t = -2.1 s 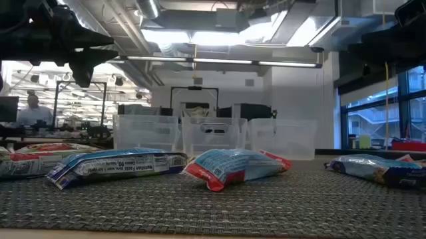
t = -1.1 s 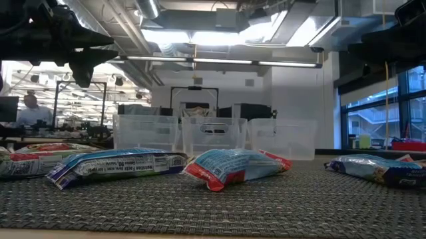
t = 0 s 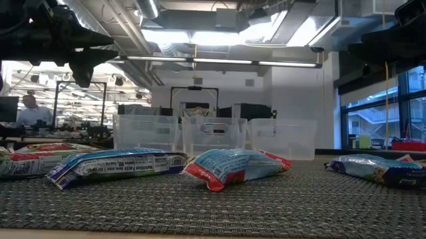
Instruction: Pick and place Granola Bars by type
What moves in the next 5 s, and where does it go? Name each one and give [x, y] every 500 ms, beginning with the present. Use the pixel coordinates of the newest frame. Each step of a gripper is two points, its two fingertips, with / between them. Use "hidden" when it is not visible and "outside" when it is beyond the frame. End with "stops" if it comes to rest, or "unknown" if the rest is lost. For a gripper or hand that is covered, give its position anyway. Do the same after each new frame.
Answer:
robot's left gripper: [119, 55]/[115, 44] [119, 55]/[115, 44] [119, 55]/[115, 44] [119, 55]/[115, 44] [119, 55]/[115, 44] [127, 27]/[123, 17] [120, 76]/[123, 71] [97, 117]/[107, 115] [84, 128]/[101, 127] [109, 125]/[129, 118] [97, 145]/[118, 144]
robot's right gripper: [361, 40]/[347, 49] [355, 45]/[344, 47] [349, 38]/[343, 34] [344, 32]/[339, 37] [344, 30]/[338, 41] [344, 30]/[338, 40] [341, 36]/[337, 45] [342, 34]/[337, 44] [341, 36]/[337, 45] [340, 45]/[336, 54] [340, 45]/[336, 54]

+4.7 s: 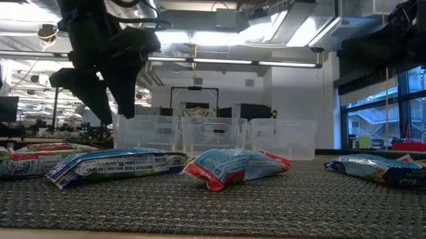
red and green granola bar: [59, 151] [56, 151] [53, 151] [52, 151] [48, 151] [50, 150] [100, 107] [142, 85] [148, 109] [149, 132] [153, 143]
robot's left gripper: [110, 126]/[129, 120] [91, 149]/[113, 149] [83, 142]/[105, 142] [62, 143]/[87, 145] [60, 153]/[84, 156] [67, 158]/[82, 160] [107, 116]/[116, 114] [153, 78]/[159, 76] [154, 109]/[159, 109] [153, 126]/[159, 126] [154, 120]/[165, 120]
robot's right gripper: [340, 45]/[336, 54] [340, 46]/[336, 54] [340, 47]/[336, 55] [340, 49]/[336, 57] [340, 53]/[336, 61] [340, 54]/[336, 61] [340, 54]/[336, 61] [345, 41]/[338, 52] stops

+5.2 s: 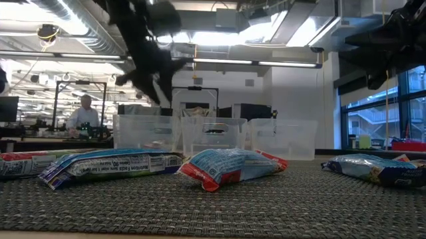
light-colored granola bar: hidden hidden hidden hidden hidden hidden hidden hidden hidden [11, 147] [48, 119]
robot's left gripper: [160, 101]/[171, 99] [163, 56]/[173, 45] [91, 84]/[110, 77] [11, 119]/[42, 120] [15, 120]/[42, 122] outside/[26, 128] outside/[8, 136] outside outside outside [63, 113]/[71, 112]

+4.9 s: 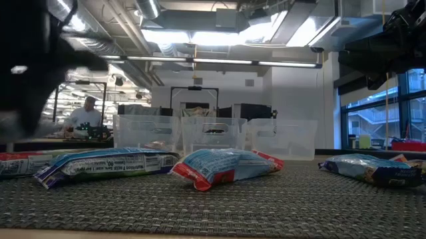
light-colored granola bar: [23, 128] [149, 80] [204, 94] [207, 121] [209, 134] [212, 142] [214, 148] stops
navy and light blue granola bar: [371, 171] [371, 171] [371, 171] [371, 171] [371, 171] [371, 171] [371, 170] [366, 170] [362, 169] [356, 168] [332, 109]
red, green and white granola bar: [35, 163] [35, 163] [35, 163] [35, 163] [35, 163] [35, 163] [35, 163] [31, 163] [28, 162] [23, 162] [23, 162]
purple and blue granola bar: [105, 165] [105, 165] [105, 165] [105, 165] [105, 165] [105, 165] [104, 165] [100, 165] [95, 165] [89, 165] [87, 165]
red and light blue granola bar: [224, 167] [224, 167] [224, 167] [224, 167] [224, 167] [224, 167] [224, 167] [220, 166] [216, 166] [209, 166] [208, 166]
robot's left gripper: [23, 131]/[33, 131] [184, 61]/[188, 57] [213, 92]/[216, 90] [214, 125]/[217, 123] [212, 124]/[218, 120] [223, 73]/[228, 67] [224, 67]/[228, 61] [219, 74]/[223, 69] stops
robot's right gripper: [344, 48]/[338, 60] [344, 48]/[338, 59] [348, 32]/[340, 49] [347, 15]/[340, 31] outside [347, 21]/[356, 39] [401, 98]/[421, 111] [363, 133]/[395, 148] [330, 164]/[366, 176] [334, 170]/[348, 175] [318, 109]/[326, 113]

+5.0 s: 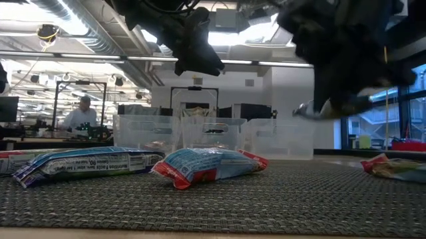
navy and light blue granola bar: [332, 109] [316, 72] [299, 102] [282, 133] [280, 139] [277, 144] [275, 150] stops
robot's left gripper: [219, 74]/[223, 69] [213, 81]/[217, 76] [210, 80]/[216, 74] [190, 84]/[198, 78] [135, 90]/[144, 86] [92, 98]/[102, 99] [70, 122]/[85, 124] [64, 124]/[79, 126] [59, 124]/[81, 126] [51, 138]/[80, 141] [48, 159]/[70, 161]
robot's right gripper: [318, 109]/[326, 113] [308, 74]/[313, 76] [279, 99]/[283, 100] [276, 138]/[279, 138] [268, 141]/[272, 142] [267, 134]/[273, 135] [268, 100]/[274, 103] [275, 99]/[280, 102] stops

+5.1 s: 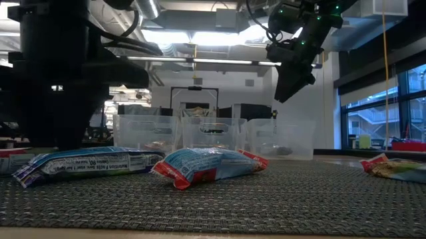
red, green and white granola bar: [23, 161] [45, 136] [132, 88] [150, 101] [156, 118] [152, 130] [154, 134] [156, 139] stops
robot's left gripper: [50, 159]/[68, 160] [67, 138]/[74, 138] [142, 87]/[147, 87] [157, 100]/[161, 100] [164, 118]/[167, 118] [163, 128]/[166, 128] [163, 128]/[167, 129] [163, 128]/[171, 128] stops
robot's right gripper: [275, 99]/[280, 102] [276, 99]/[280, 102] [274, 94]/[278, 99] [276, 88]/[280, 95] [310, 83]/[318, 90] [386, 64]/[404, 73] outside outside outside outside outside

